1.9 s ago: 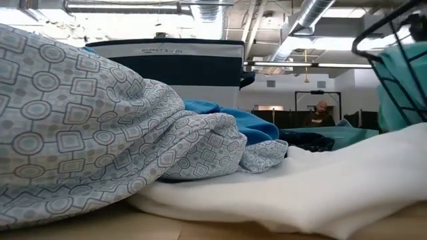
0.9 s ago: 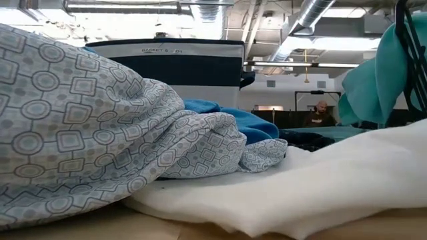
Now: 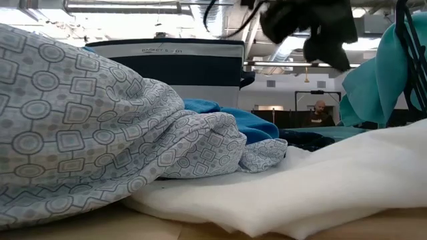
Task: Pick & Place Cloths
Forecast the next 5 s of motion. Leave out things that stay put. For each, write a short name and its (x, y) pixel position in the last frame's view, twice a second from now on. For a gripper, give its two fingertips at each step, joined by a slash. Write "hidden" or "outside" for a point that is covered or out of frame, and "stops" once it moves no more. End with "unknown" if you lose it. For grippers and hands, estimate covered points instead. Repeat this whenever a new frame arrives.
teal garment: (391, 77) (395, 77) (401, 71) (407, 65) (412, 60) stops
robot's right gripper: (355, 45)/(348, 72) (364, 107)/(355, 113) (356, 107)/(356, 107) outside outside outside outside outside (354, 56)/(363, 69) (353, 78)/(361, 92) (358, 94)/(366, 115)

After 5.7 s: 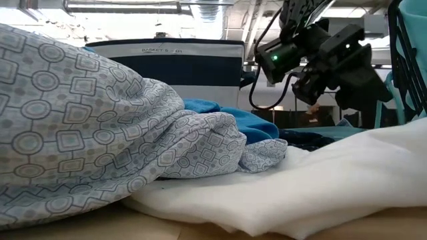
teal garment: (411, 60) (411, 60) (412, 60) (413, 57) (413, 54) (415, 53) (416, 53) (416, 55) stops
robot's right gripper: (393, 102)/(391, 119) (392, 89)/(397, 111) (404, 95)/(404, 111) (401, 96)/(401, 96) (382, 25)/(382, 25) outside outside outside outside outside outside

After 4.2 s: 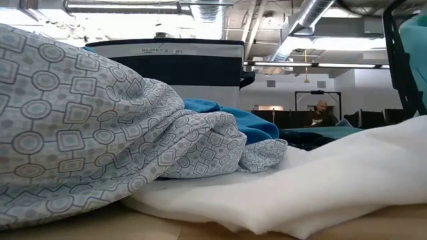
blue cloth: (197, 113) (197, 113) (197, 113) (197, 113) (197, 113) (197, 113) (197, 113) (175, 80) (156, 52) (161, 42) (171, 38)
robot's left gripper: outside outside outside outside (123, 22)/outside (129, 64)/(84, 34) (114, 91)/(86, 81) (121, 36)/(121, 36) outside outside outside
robot's right gripper: outside outside outside outside outside outside outside outside outside outside outside/(162, 9)

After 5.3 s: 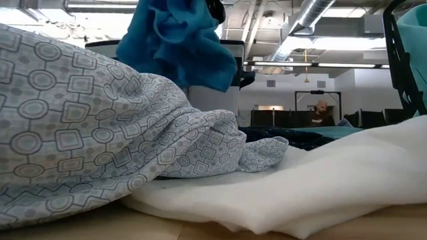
teal garment: (414, 57) (414, 57) (414, 57) (415, 57) (418, 60) (418, 62) (419, 64) (413, 64) (408, 63) stops
black wire basket: (408, 63) (408, 63) (408, 63) (408, 63) (409, 63) (408, 63) (407, 63) (403, 63) (400, 63) stops
blue cloth: (177, 37) (250, 9) (346, 10) (384, 32) hidden hidden hidden hidden hidden hidden hidden
white cloth: (304, 181) (304, 181) (304, 181) (304, 181) (304, 181) (304, 181) (304, 181) (298, 181) (292, 180) stops
robot's left gripper: outside outside outside outside outside outside outside outside outside (101, 20)/outside (119, 73)/(57, 41)
robot's right gripper: (164, 8)/(165, 9) outside outside outside outside outside outside outside outside outside outside

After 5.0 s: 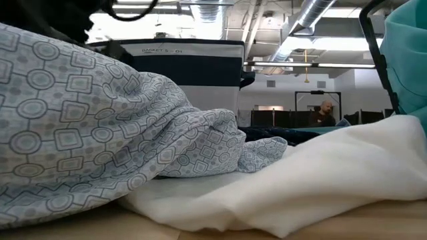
grey patterned shirt: (102, 133) (108, 120) (110, 110) (130, 80) (116, 53) (127, 35) (121, 19) (138, 18) (167, 22) (187, 27) hidden
robot's left gripper: (119, 73)/(57, 41) (118, 154)/(46, 158) (103, 82)/(102, 81) outside outside outside outside outside outside outside (174, 51)/(174, 51)
robot's right gripper: outside outside outside outside outside outside outside outside outside outside outside/(318, 1)

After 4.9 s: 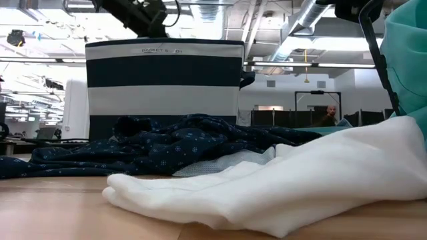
navy patterned shirt: (173, 147) (173, 147) (173, 147) (173, 147) (173, 147) (173, 147) (173, 147) (180, 138) (187, 130) (191, 105) (183, 97)
robot's left gripper: (175, 49)/(175, 49) (174, 52)/(176, 50) (176, 20)/(178, 6) outside (183, 23)/(176, 8) (208, 48)/(204, 38) (220, 77)/(218, 69) (220, 110)/(217, 108) (214, 134)/(214, 135) outside outside
robot's right gripper: outside/(318, 1) outside outside outside outside/(312, 3) outside/(300, 12) outside/(300, 12) outside/(302, 8) outside/(311, 0) outside outside/(292, 5)

